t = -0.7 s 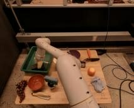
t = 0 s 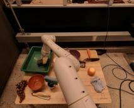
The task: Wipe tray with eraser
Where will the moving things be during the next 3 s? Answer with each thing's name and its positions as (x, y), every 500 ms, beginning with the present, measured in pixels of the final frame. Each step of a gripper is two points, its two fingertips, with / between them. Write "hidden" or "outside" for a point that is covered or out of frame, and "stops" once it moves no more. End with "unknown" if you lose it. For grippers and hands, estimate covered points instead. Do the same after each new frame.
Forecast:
black eraser: (43, 62) (39, 62) (36, 64) (35, 66) (35, 65) (35, 63) (35, 62)
robot's right gripper: (43, 61)/(42, 61) (40, 59)/(39, 58) (34, 62)/(34, 61) (35, 66)/(35, 66) (41, 65)/(41, 64) (39, 61)/(39, 61) (33, 62)/(32, 61)

